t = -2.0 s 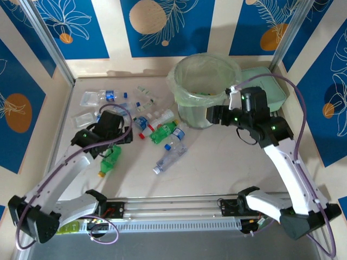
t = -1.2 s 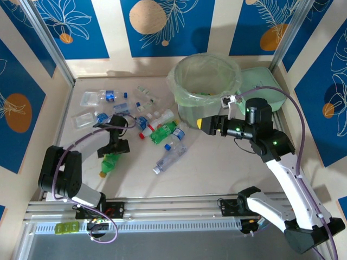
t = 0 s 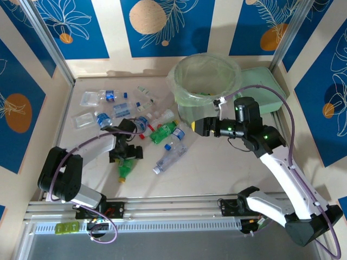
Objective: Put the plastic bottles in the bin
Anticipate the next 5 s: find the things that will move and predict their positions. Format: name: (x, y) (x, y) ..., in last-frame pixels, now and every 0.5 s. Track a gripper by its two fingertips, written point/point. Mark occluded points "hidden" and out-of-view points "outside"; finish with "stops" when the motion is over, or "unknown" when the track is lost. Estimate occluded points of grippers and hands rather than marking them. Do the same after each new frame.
green bottle with yellow cap: (126, 164) (133, 156) (143, 135) (151, 119) (149, 121) (149, 122) (171, 91) (191, 68) (202, 76) (206, 86) (207, 90)
robot's left gripper: (119, 160)/(138, 158) (125, 155)/(135, 156) (142, 122)/(149, 122) (148, 109)/(149, 113) (147, 113)/(146, 117) (149, 113)/(148, 118) (141, 112)/(146, 122) (125, 122)/(140, 129) (126, 125)/(142, 133) (122, 125)/(140, 134) (121, 124)/(140, 133)
robot's right gripper: (193, 125)/(203, 123) (189, 128)/(200, 126) (180, 129)/(191, 126) (167, 137)/(171, 125) (152, 132)/(154, 122) (149, 133)/(150, 127) (153, 128)/(156, 123) (189, 68)/(200, 68) (197, 83)/(208, 83) (202, 93)/(215, 92) (202, 88)/(217, 87)

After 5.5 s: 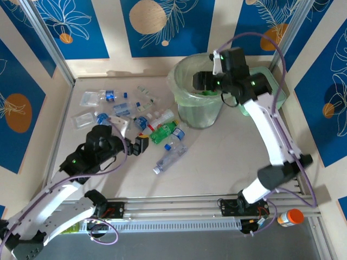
clear unlabelled bottle with white cap: (171, 159) (171, 159) (171, 159) (170, 158) (169, 148) (168, 132) (166, 133) (163, 132) (176, 114) (198, 82) (205, 68)
robot's left gripper: (129, 127)/(148, 136) (156, 143)/(171, 154) (158, 152)/(173, 163) (161, 159)/(170, 166) (164, 153)/(173, 160) (164, 134)/(171, 142) (165, 135)/(169, 144) (165, 134)/(168, 143) (159, 130)/(168, 146) (135, 122)/(152, 138) (139, 127)/(156, 143)
robot's right gripper: (197, 81)/(213, 80) (205, 119)/(219, 118) (216, 121)/(229, 122) (215, 121)/(227, 123) (215, 122)/(226, 124) (195, 123)/(203, 119) (166, 130)/(172, 118) (156, 129)/(158, 121) (163, 117)/(166, 112) (202, 64)/(207, 66) (207, 54)/(213, 58)

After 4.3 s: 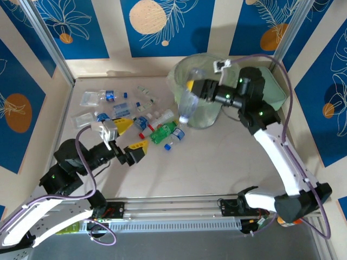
clear unlabelled bottle with white cap: (191, 95) (209, 61) (198, 78) (195, 85) (193, 92) stops
robot's left gripper: (134, 122)/(148, 139) (139, 126)/(155, 142) (139, 127)/(155, 143) (137, 126)/(154, 141) (133, 124)/(152, 138) (128, 122)/(149, 132) (99, 123)/(118, 112) (96, 133)/(106, 119) (97, 126)/(107, 112) (100, 125)/(107, 114) (99, 126)/(105, 116)
robot's right gripper: (188, 84)/(193, 85) (209, 51)/(214, 55) (193, 69)/(200, 72) (188, 84)/(196, 89) (193, 69)/(205, 75) (194, 72)/(207, 74) (192, 110)/(204, 109) (194, 125)/(205, 123) (191, 126)/(202, 124) stops

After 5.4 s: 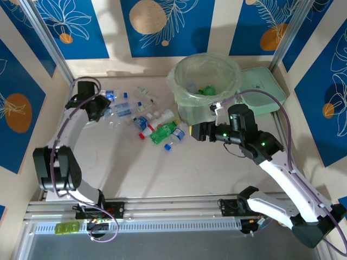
blue-labelled bottle with white cap: (110, 115) (146, 103) (157, 113) (158, 115) (167, 108) (189, 88) (200, 78) (204, 75) (205, 80) (205, 88) (205, 92)
robot's left gripper: (100, 114)/(107, 104) (144, 95)/(147, 92) (159, 101)/(158, 105) (162, 103)/(160, 107) (162, 105)/(161, 111) (129, 116)/(145, 116) (117, 129)/(137, 130) (113, 129)/(134, 131) (112, 129)/(133, 130) (110, 128)/(131, 129) (107, 128)/(129, 129)
robot's right gripper: (191, 128)/(201, 126) (180, 126)/(190, 123) (165, 124)/(173, 117) (157, 126)/(161, 119) (159, 125)/(162, 120) (179, 111)/(185, 108) (200, 68)/(210, 70) (202, 75)/(213, 77) (201, 90)/(214, 90) (197, 86)/(214, 86) (192, 87)/(209, 85)

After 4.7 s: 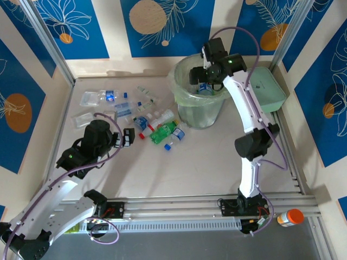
blue-labelled bottle with blue cap: (111, 96) (111, 96) (111, 96) (111, 96) (111, 96) (110, 97) (109, 95) (119, 87) (136, 99) (150, 119) (153, 120)
robot's left gripper: (109, 128)/(130, 129) (109, 129)/(130, 130) (107, 108)/(125, 97) (101, 103)/(106, 86) (107, 101)/(110, 85) (106, 105)/(109, 91) (107, 102)/(109, 93) (110, 83)/(112, 73) (141, 97)/(145, 91) (148, 107)/(149, 110) (156, 110)/(154, 113)
robot's right gripper: (195, 80)/(213, 79) (194, 105)/(208, 102) (191, 130)/(203, 128) (189, 131)/(200, 129) (185, 131)/(196, 129) (184, 131)/(195, 130) (181, 130)/(192, 129) (186, 127)/(198, 124) (187, 128)/(198, 125) (173, 131)/(181, 124) (159, 133)/(163, 124)

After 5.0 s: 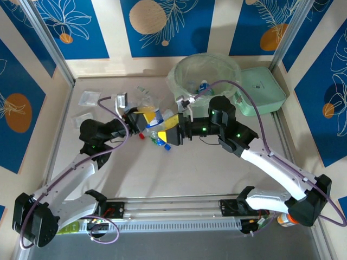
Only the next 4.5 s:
blue-labelled bottle with blue cap: (153, 120) (153, 125) (157, 122) (179, 101) (206, 62) (203, 77) (199, 91) (198, 97) stops
robot's left gripper: (156, 110)/(154, 113) (156, 115)/(155, 120) (156, 115)/(156, 122) (125, 106)/(139, 114) (124, 116)/(142, 121) (123, 117)/(142, 121) (119, 115)/(139, 119) (120, 117)/(140, 120) (133, 120)/(152, 121) (165, 135)/(179, 140)
robot's right gripper: (159, 133)/(163, 124) (149, 136)/(153, 127) (149, 134)/(152, 129) (179, 101)/(185, 99) (199, 64)/(208, 65) (193, 86)/(202, 88) (190, 87)/(205, 88) (198, 77)/(214, 77) (203, 110)/(216, 108) (218, 120)/(231, 121)

